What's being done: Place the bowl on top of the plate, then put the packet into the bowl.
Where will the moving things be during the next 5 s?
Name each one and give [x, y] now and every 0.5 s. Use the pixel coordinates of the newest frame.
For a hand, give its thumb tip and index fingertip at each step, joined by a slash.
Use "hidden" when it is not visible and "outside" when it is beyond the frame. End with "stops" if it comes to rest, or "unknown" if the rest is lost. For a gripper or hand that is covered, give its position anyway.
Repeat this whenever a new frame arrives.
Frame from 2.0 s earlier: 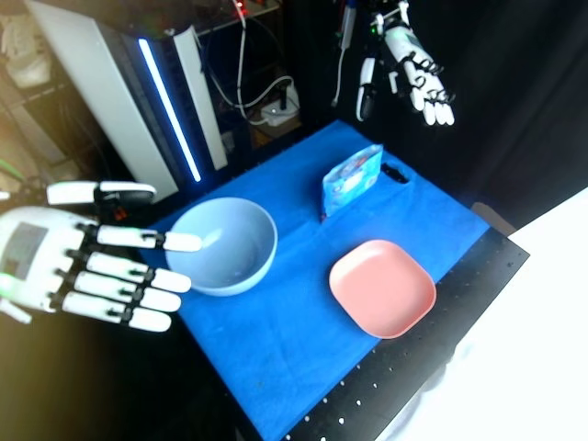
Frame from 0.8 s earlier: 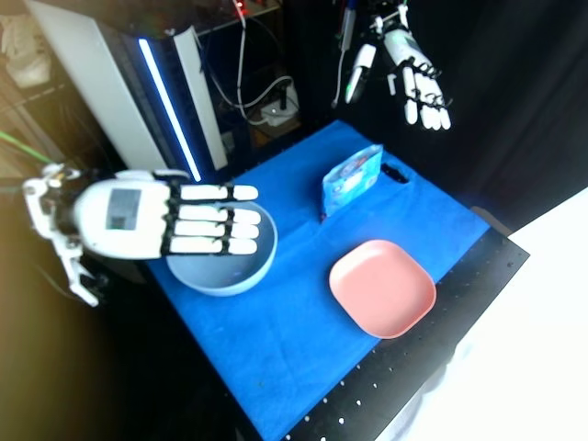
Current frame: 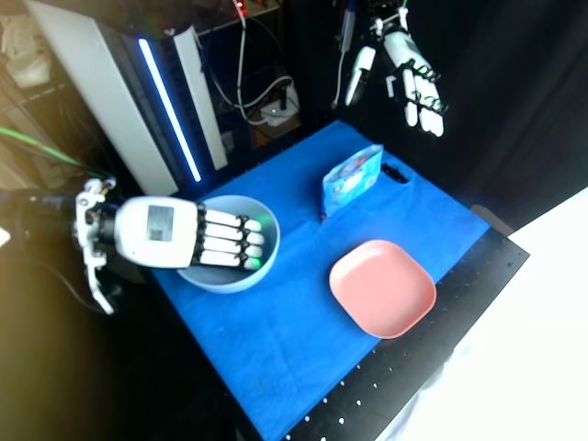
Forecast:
light blue bowl: [225, 243] [232, 246] [238, 248] [227, 258] [234, 257] [247, 253] [259, 249] [304, 254] [340, 261] [365, 269] [390, 277]
left robot hand: [198, 211]/[261, 226] [209, 207]/[263, 217] [220, 203]/[264, 208] [215, 216]/[252, 232] [223, 213]/[257, 231] [235, 206]/[268, 221] [247, 198]/[278, 211] [289, 200]/[319, 212] [325, 207]/[354, 219] [350, 214]/[379, 226] [375, 221]/[404, 233]

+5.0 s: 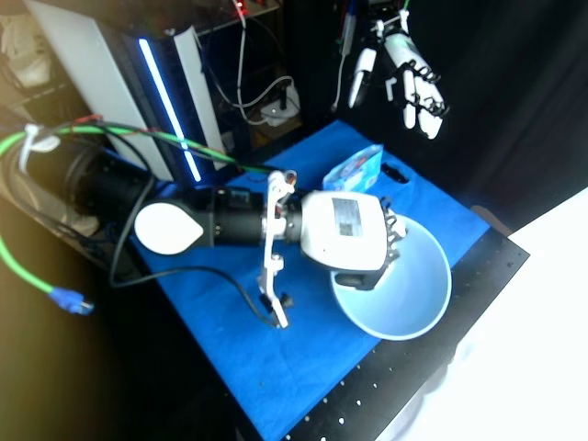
blue wipes packet: [352, 180] [352, 180] [352, 180] [352, 180] [352, 180] [352, 180] [351, 180] [350, 181] [357, 164] [370, 136] [382, 124]
left robot hand: [375, 221]/[404, 233] [371, 229]/[403, 248] [366, 237]/[402, 262] [360, 233]/[407, 260] [343, 204]/[413, 227] [307, 192]/[388, 223] [265, 186]/[337, 221] [223, 179]/[281, 218] [206, 180]/[258, 220] [206, 186]/[257, 225] [207, 191]/[256, 229]
right robot hand: [351, 107]/[410, 129] [351, 108]/[409, 129] [350, 109]/[409, 130] [349, 109]/[409, 130] [349, 109]/[408, 130] [348, 112]/[409, 130] [340, 131]/[396, 158] [331, 156]/[380, 194] [340, 147]/[378, 187] [361, 115]/[386, 152] [378, 97]/[398, 131]

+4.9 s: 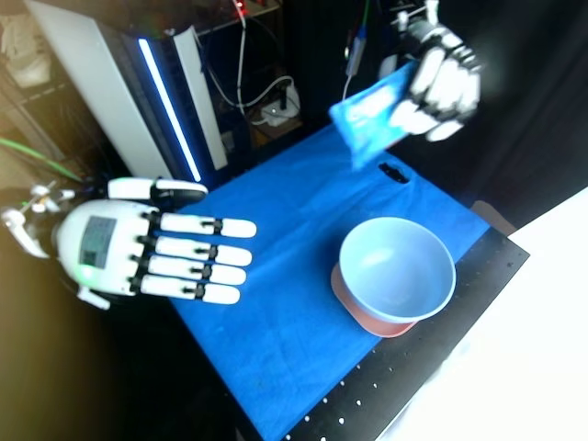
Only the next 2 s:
blue wipes packet: [379, 113] [393, 168] [406, 223] [416, 267] [416, 267]
left robot hand: [207, 191]/[256, 229] [207, 189]/[257, 229] [207, 188]/[258, 230] [205, 185]/[254, 231] [192, 180]/[234, 233]
right robot hand: [379, 90]/[392, 124] [376, 123]/[419, 158] [373, 156]/[446, 192] [369, 174]/[464, 207] [356, 132]/[446, 146]

